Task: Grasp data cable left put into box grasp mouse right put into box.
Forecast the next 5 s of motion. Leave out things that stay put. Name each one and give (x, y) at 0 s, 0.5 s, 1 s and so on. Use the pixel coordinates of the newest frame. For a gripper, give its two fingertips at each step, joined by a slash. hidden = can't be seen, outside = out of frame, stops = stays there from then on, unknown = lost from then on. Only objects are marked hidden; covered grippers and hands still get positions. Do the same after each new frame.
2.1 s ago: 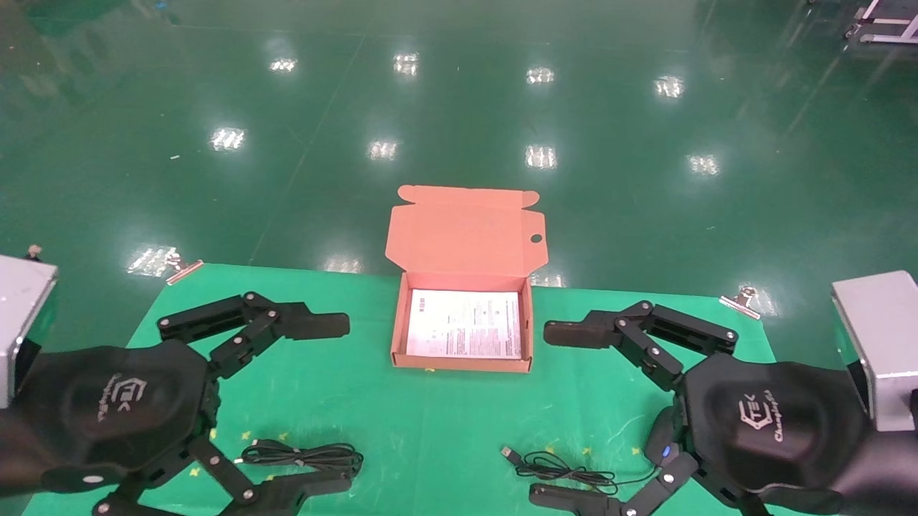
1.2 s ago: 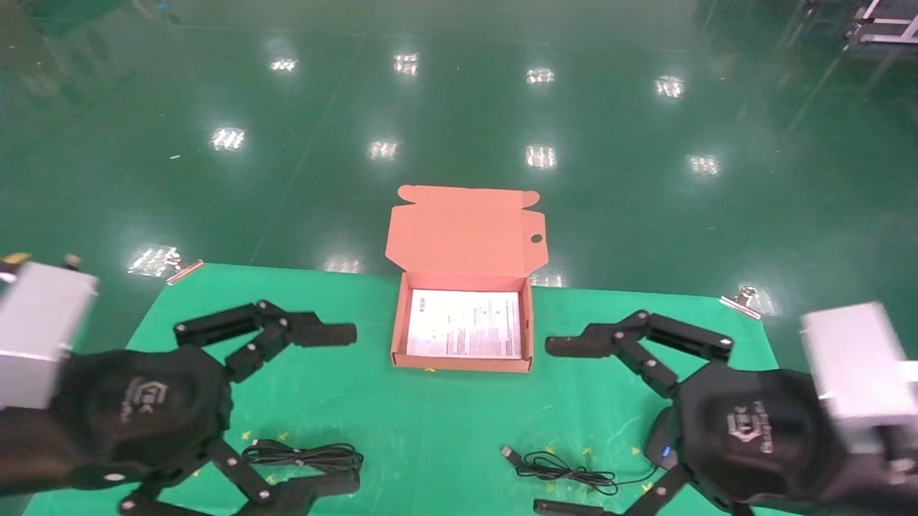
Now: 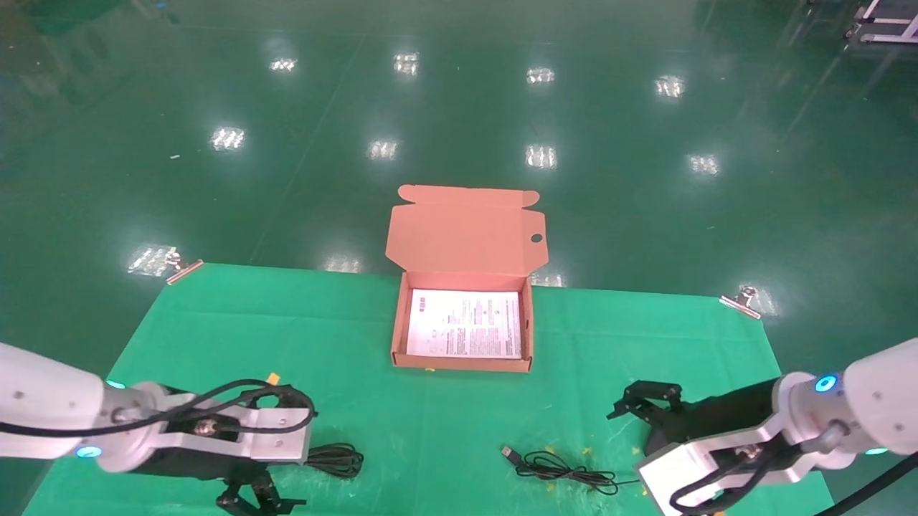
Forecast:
coiled black data cable: (303, 457) (303, 457) (303, 457) (303, 457) (303, 457) (303, 454) (300, 431) (297, 397) (326, 239) (347, 166) (304, 185)
black wired mouse: (668, 439) (668, 439) (668, 439) (668, 439) (668, 439) (668, 439) (665, 433) (658, 424) (558, 236) (485, 193) (487, 192)
robot's left gripper: (297, 507)/(309, 437) (297, 507)/(300, 445) (298, 488)/(296, 432) (295, 483)/(292, 429) (297, 479)/(294, 431) (300, 471)/(298, 441) (301, 461)/(300, 450) (301, 398)/(301, 391) (324, 258)/(324, 250) (342, 181)/(341, 174) (295, 192)/(294, 185)
robot's right gripper: (656, 495)/(617, 432) outside/(606, 455) outside/(587, 456) (603, 512)/(585, 454) (600, 508)/(585, 457) (594, 496)/(586, 469) (591, 486)/(588, 477) (610, 401)/(610, 397) (572, 205)/(573, 201) (485, 105)/(486, 100) (459, 132)/(459, 128)

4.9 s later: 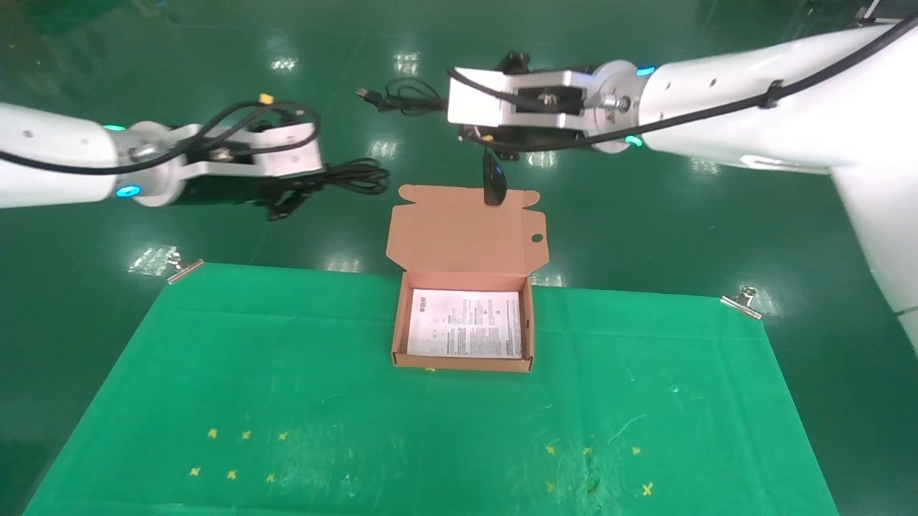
coiled black data cable: (321, 179) (232, 208) (219, 212) (220, 212) (240, 219) (338, 245) (436, 271) (464, 297) (473, 305) (478, 315) (478, 315)
black wired mouse: (493, 176) (459, 257) (440, 308) (433, 339) (436, 343) (441, 343) stops
robot's left gripper: (311, 187)/(310, 180) (232, 213)/(230, 205) (211, 220)/(209, 213) (211, 221)/(209, 214) (236, 231)/(235, 224) (335, 254)/(335, 247) (429, 278)/(429, 272) (464, 304)/(464, 298) (464, 305)/(463, 296) (444, 244)/(441, 219) (438, 261)/(425, 214)
robot's right gripper: (461, 119)/(461, 115) (440, 190)/(440, 186) (414, 252)/(415, 248) (442, 291)/(442, 288) (461, 304)/(462, 299) (513, 282)/(518, 265) (576, 266)/(588, 225) (594, 270)/(612, 217) (595, 267)/(613, 212) (605, 228)/(622, 169) (583, 282)/(601, 225)

